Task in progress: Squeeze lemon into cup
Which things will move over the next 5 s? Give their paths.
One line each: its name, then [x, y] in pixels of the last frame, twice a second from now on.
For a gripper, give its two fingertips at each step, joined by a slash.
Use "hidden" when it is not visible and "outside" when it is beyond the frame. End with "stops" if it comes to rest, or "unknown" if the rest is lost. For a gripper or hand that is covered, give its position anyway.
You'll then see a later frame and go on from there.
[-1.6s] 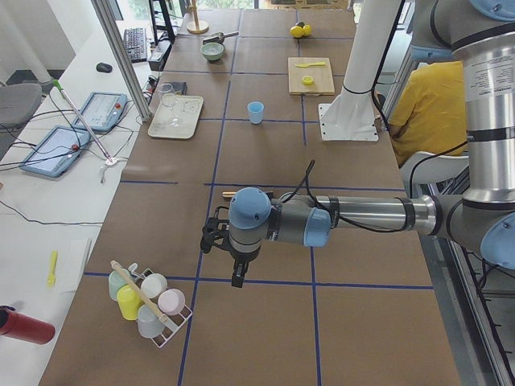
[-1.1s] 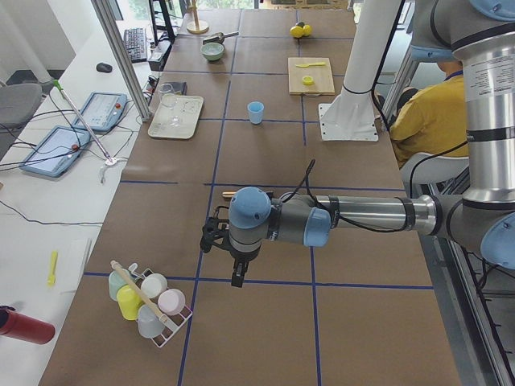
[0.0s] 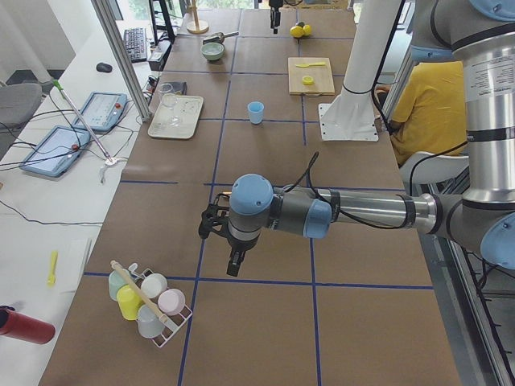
yellow lemon slice: [307, 79] [307, 79] [307, 79] [307, 79] [307, 79] [307, 79] [307, 79] [308, 79] [307, 81] [305, 83] [292, 88]
robot's right gripper: [275, 35]/[272, 30] [291, 61]/[290, 53] [301, 79]/[299, 70] [305, 85]/[303, 75] [307, 86]/[305, 76] [307, 86]/[306, 77] [307, 86]/[306, 77] [307, 86]/[306, 79] [308, 82]/[306, 76] [306, 82]/[305, 76] [291, 86]/[291, 82]

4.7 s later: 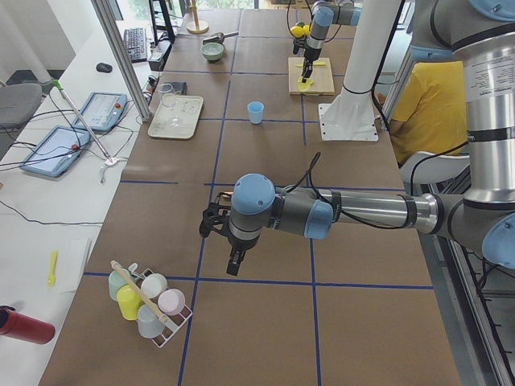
yellow lemon slice: [304, 84] [285, 89] [275, 94] [267, 98] [258, 103] hidden hidden hidden hidden hidden hidden
robot's left gripper: [234, 269]/[243, 241] [234, 271]/[244, 243] [236, 274]/[245, 245] [236, 276]/[245, 247] [237, 276]/[245, 248] [237, 278]/[246, 249] [237, 278]/[246, 250] [237, 279]/[246, 250] [236, 277]/[245, 249] [228, 273]/[239, 246] [229, 266]/[241, 239]
robot's right gripper: [302, 84]/[302, 79] [284, 88]/[284, 83] [262, 93]/[264, 88] [254, 97]/[256, 92] [253, 101]/[255, 96] [254, 102]/[255, 97] [254, 103]/[256, 94] [254, 103]/[256, 91] [247, 88]/[248, 77] [242, 53]/[239, 43] [247, 19]/[244, 9]

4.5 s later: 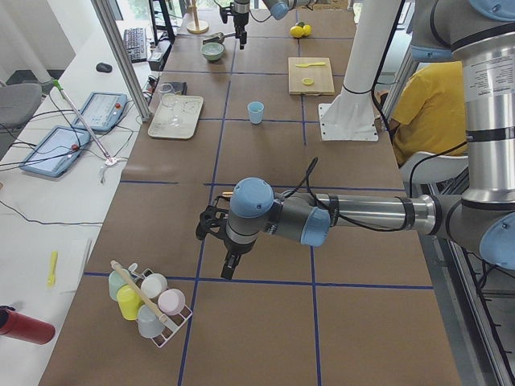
robot's left gripper: [228, 273]/[239, 245] [229, 266]/[241, 239] [226, 262]/[239, 236] [221, 249]/[235, 224] [220, 223]/[231, 201] [229, 195]/[236, 174] [226, 169]/[233, 150] [211, 158]/[219, 141] [214, 159]/[220, 141] [223, 184]/[225, 167] [229, 199]/[229, 185]
robot's right gripper: [242, 51]/[238, 41] [248, 17]/[245, 8] [260, 6]/outside [271, 2]/outside [276, 2]/outside stops

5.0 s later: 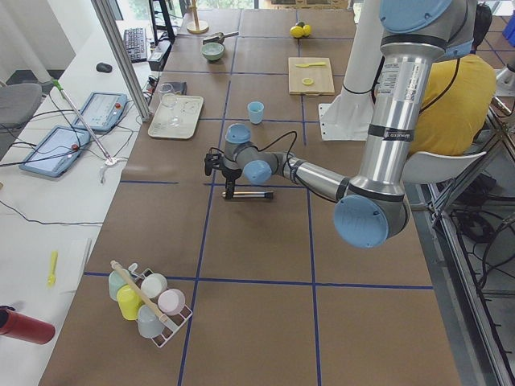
metal muddler with black tip: [248, 195] [248, 195] [248, 195] [248, 195] [241, 182] [237, 160] [238, 131] [239, 102] [241, 79] [244, 82] [247, 89]
robot's left gripper: [228, 198]/[229, 185] [233, 198]/[234, 186] [235, 202]/[236, 191] [235, 200]/[235, 194] [233, 191]/[234, 186] [209, 151]/[212, 146] [204, 108]/[208, 104] [223, 81]/[228, 78] [236, 69]/[242, 67] [238, 74]/[243, 71] [243, 78]/[248, 76]

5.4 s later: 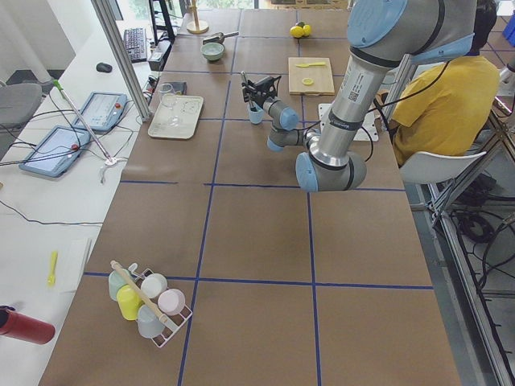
metal muddler with black tip: [249, 95] [248, 88] [247, 81] [240, 86] [231, 98] [234, 133] [237, 167] [238, 186] [240, 198] [242, 199] [245, 200]
robot's left gripper: [243, 85]/[248, 82] [245, 89]/[250, 86] [244, 74]/[249, 71] [234, 71]/[239, 69] [222, 89]/[227, 88] [222, 129]/[225, 126] [224, 168]/[226, 164] [226, 195]/[228, 191] [226, 199]/[228, 195] [231, 198]/[233, 194] [231, 203]/[233, 198]

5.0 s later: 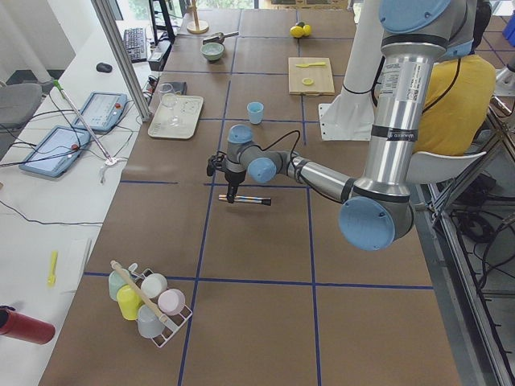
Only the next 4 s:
robot's left gripper: [231, 203]/[233, 198] [231, 206]/[233, 201] [230, 206]/[231, 201] [224, 202]/[231, 187] [199, 211]/[213, 195] [207, 248]/[215, 223] [229, 279]/[234, 250] [234, 292]/[241, 263] [231, 290]/[238, 261]

